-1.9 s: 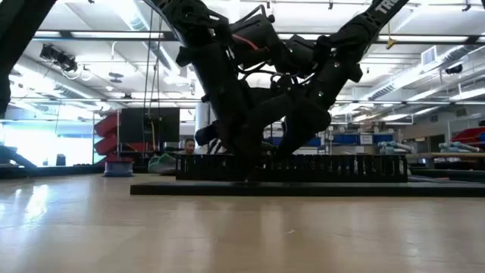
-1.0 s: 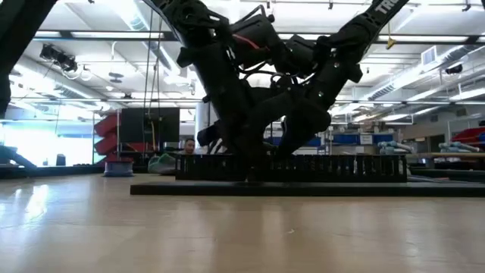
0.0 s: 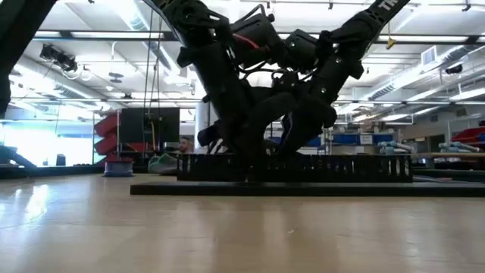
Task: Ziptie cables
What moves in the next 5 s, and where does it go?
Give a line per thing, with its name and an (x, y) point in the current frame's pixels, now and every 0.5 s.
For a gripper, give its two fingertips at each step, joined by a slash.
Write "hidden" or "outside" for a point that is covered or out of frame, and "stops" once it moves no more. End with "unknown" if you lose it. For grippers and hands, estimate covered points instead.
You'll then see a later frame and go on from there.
right gripper: (279, 161)/(275, 159) (284, 147)/(279, 144) (286, 138)/(281, 135) (284, 146)/(280, 143) (279, 151)/(276, 148) (273, 147)/(270, 143) stops

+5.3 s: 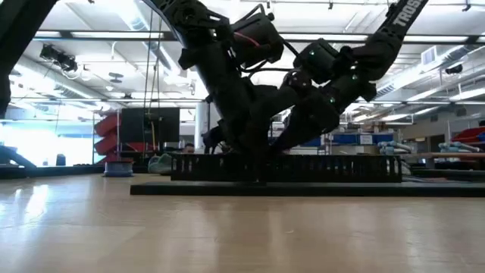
black slotted cable duct: (286, 168) (293, 168) (296, 168) (299, 168) (305, 168) stops
black zip tie: (258, 170) (258, 170) (257, 171) (256, 173) (244, 174) (232, 174) (232, 174) (234, 174) (242, 175) (250, 175) (288, 171)
bundle of coloured cables: (309, 166) (314, 166) (317, 166) (320, 166) (326, 166) stops
left gripper: (260, 172)/(264, 170) (260, 172)/(264, 170) (261, 172)/(266, 169) (262, 171)/(267, 169) (262, 171)/(267, 169) (261, 171)/(266, 169) (261, 171)/(266, 169) (262, 171)/(266, 169) (263, 172)/(267, 169) (264, 172)/(267, 168) (252, 143)/(256, 140)
right gripper: (271, 153)/(268, 149) (276, 150)/(273, 146) (275, 154)/(272, 150) (274, 157)/(271, 153) (287, 162)/(284, 158) (287, 158)/(284, 154) (286, 155)/(283, 152) (287, 149)/(284, 145) (290, 143)/(287, 138) (293, 136)/(290, 131) (294, 138)/(291, 134)

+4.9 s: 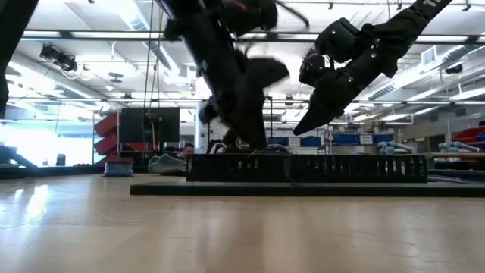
black slotted cable duct: (307, 168) (305, 168) (303, 168) (302, 168) (302, 168) (302, 168) (303, 168) (303, 168) (301, 168) (297, 168) (293, 168)
black zip tie: (289, 171) (285, 171) (285, 171) (286, 170) (287, 171) (292, 174) (296, 179) (297, 180) (303, 181) (312, 183) (322, 184)
bundle of coloured cables: (327, 165) (325, 165) (324, 165) (323, 165) (323, 165) (323, 168) (323, 167) (324, 167) (322, 167) (319, 168) (316, 169)
left gripper: (261, 150)/(265, 147) (213, 112)/(217, 110) (186, 106)/(190, 104) (174, 121)/(177, 118) (174, 121)/(177, 118) (174, 121)/(177, 118) (173, 121)/(177, 118) (171, 120)/(175, 117) stops
right gripper: (296, 136)/(293, 132) (287, 148)/(283, 144) (282, 152)/(279, 148) (280, 150)/(277, 146) (274, 149)/(271, 145) (281, 159)/(277, 155) (267, 146)/(263, 143) (254, 128)/(251, 124) (250, 131)/(246, 128) (251, 151)/(247, 147) (253, 170)/(248, 166)

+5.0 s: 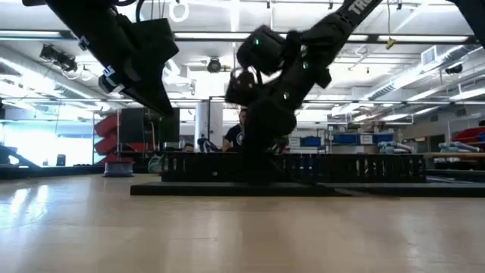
black slotted cable duct: (293, 168) (291, 168) (291, 168) (291, 168) (291, 168) (276, 168) (258, 168) (233, 168) (199, 169) (165, 169) (158, 169)
black zip tie: (322, 184) (330, 186) (330, 186) (330, 186) (330, 186) (314, 186) (294, 187) (267, 189) (231, 193) (195, 196) (188, 198)
bundle of coloured cables: (316, 169) (314, 169) (314, 169) (314, 169) (314, 169) (302, 170) (286, 170) (267, 171) (240, 172) (214, 173) (208, 173)
left gripper: (169, 118)/(173, 114) (164, 120)/(168, 117) (147, 127)/(152, 124) (158, 127)/(163, 123) (182, 139)/(186, 136) (158, 153)/(165, 148) (123, 167)/(133, 161) (86, 175)/(98, 168) (47, 176)/(57, 168) (8, 176)/(17, 168) (38, 140)/(49, 134)
right gripper: (253, 170)/(248, 166) (234, 138)/(230, 135) (315, 107)/(310, 103) (380, 107)/(373, 102) (394, 154)/(379, 151) (405, 160)/(387, 160) (416, 155)/(395, 159) (408, 147)/(388, 151) (372, 133)/(358, 134) (336, 120)/(329, 116) (326, 138)/(319, 133)

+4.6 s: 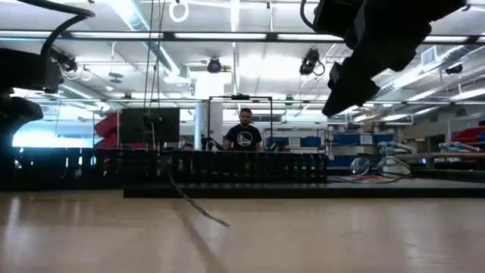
long black duct cover: (314, 191) (314, 191) (314, 191) (314, 191) (314, 191) (308, 192) (308, 192) (312, 182) (315, 172) (337, 113) (333, 76)
black zip tie: (188, 197) (188, 198) (189, 199) (189, 199) (189, 199) (189, 201) (189, 199) (189, 152) (188, 104) (206, 102) (185, 165)
left gripper: (0, 176)/(9, 168) (47, 131)/(59, 126) (87, 98)/(100, 94) (103, 102)/(113, 96) (117, 106)/(124, 100) (120, 107)/(126, 101) (119, 108)/(125, 102) (116, 110)/(122, 104) (112, 113)/(120, 106) (108, 116)/(116, 110) (103, 126)/(112, 120)
right gripper: (329, 117)/(323, 112) (325, 143)/(318, 138) (309, 158)/(302, 153) (293, 162)/(286, 156) (301, 180)/(289, 171) (300, 188)/(292, 178) (303, 190)/(295, 181) (312, 182)/(303, 173) (320, 175)/(312, 164) (335, 115)/(328, 107) (321, 76)/(315, 71)

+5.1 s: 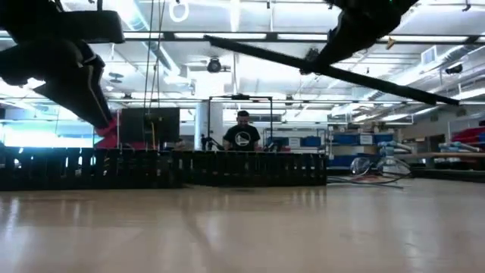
black slotted cable duct: (158, 169) (158, 169) (158, 169) (166, 168) (161, 168) (138, 169) (119, 170) stops
long black duct cover: (331, 71) (341, 107) (348, 117) (349, 119) (354, 122) (356, 122) (359, 125) (363, 129) (362, 128) stops
black zip tie: (178, 180) (184, 209) (184, 209) (171, 205) (152, 206) (78, 200) (26, 195) stops
bundle of coloured cables: (208, 173) (208, 173) (208, 173) (212, 173) (207, 173) (193, 175) (182, 177) stops
left gripper: (102, 129)/(111, 123) (112, 132)/(120, 126) (180, 147)/(186, 143) (199, 165)/(209, 159) (179, 172)/(195, 166) (138, 172)/(155, 166) (111, 172)/(129, 166) (124, 167)/(139, 160) (156, 150)/(167, 145) (181, 137)/(193, 133) (189, 136)/(197, 132)
right gripper: (317, 70)/(311, 65) (333, 108)/(323, 102) (337, 118)/(326, 113) (338, 120)/(326, 116) (344, 124)/(331, 120) (357, 124)/(341, 119) (366, 126)/(347, 121) (364, 129)/(344, 126) (362, 128)/(344, 125) stops

